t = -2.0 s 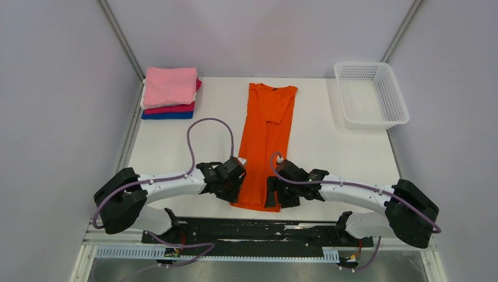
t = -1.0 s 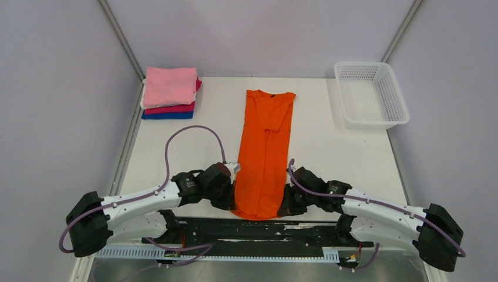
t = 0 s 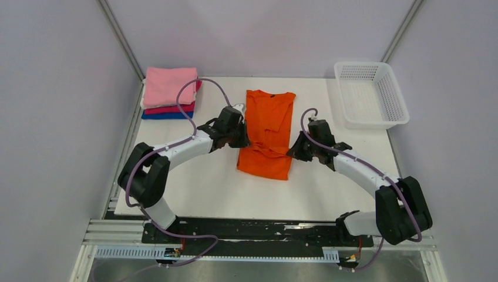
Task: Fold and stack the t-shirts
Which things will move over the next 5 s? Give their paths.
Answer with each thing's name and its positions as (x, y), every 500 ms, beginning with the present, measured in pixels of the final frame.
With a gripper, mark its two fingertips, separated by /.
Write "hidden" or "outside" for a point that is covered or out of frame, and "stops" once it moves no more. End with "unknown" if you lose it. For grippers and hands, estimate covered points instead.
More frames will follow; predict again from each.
orange t-shirt: (268, 134) (267, 131) (263, 129) (263, 128) (264, 128) (264, 130) (262, 141) (259, 146) (258, 143) (258, 140) (259, 139)
robot's left gripper: (250, 144)/(250, 144) (246, 136)/(247, 136) (239, 125)/(256, 122) (228, 131)/(246, 129) (216, 161)/(233, 158) (229, 154)/(234, 153) (233, 170)/(233, 170) (231, 160)/(231, 160) (235, 129)/(235, 129) (240, 115)/(240, 115) (230, 113)/(248, 109)
robot's right gripper: (287, 154)/(288, 154) (286, 140)/(287, 141) (286, 125)/(297, 132) (277, 141)/(294, 148) (268, 164)/(281, 169) (269, 167)/(273, 168) (274, 180)/(275, 180) (275, 177)/(275, 177) (284, 147)/(284, 147) (287, 132)/(287, 133) (283, 120)/(295, 130)

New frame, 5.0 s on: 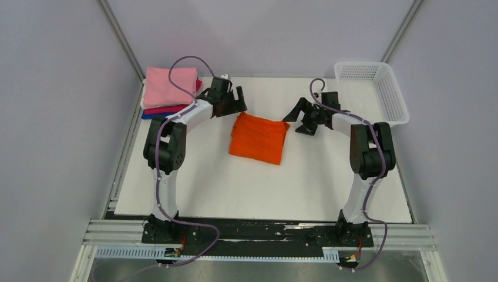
orange t-shirt: (259, 139) (259, 139) (260, 139) (247, 127) (224, 110) (207, 94) (192, 83) (183, 81) (175, 83) (173, 84) (171, 85)
robot's left gripper: (230, 113)/(248, 109) (230, 132)/(247, 130) (247, 136)/(247, 136) (232, 117)/(232, 117) (208, 98)/(208, 98) (198, 83)/(198, 83) (190, 60)/(190, 60) (172, 59)/(172, 59) (150, 77)/(154, 77) (135, 76)/(155, 73) (147, 61)/(170, 56)
robot's right gripper: (283, 120)/(296, 130) (285, 124)/(299, 133) (292, 132)/(308, 139) (299, 130)/(317, 137) (301, 130)/(319, 137) (302, 131)/(320, 138) (303, 131)/(321, 139) (303, 132)/(322, 140) (304, 132)/(323, 140) (305, 131)/(324, 140) (310, 131)/(329, 140)

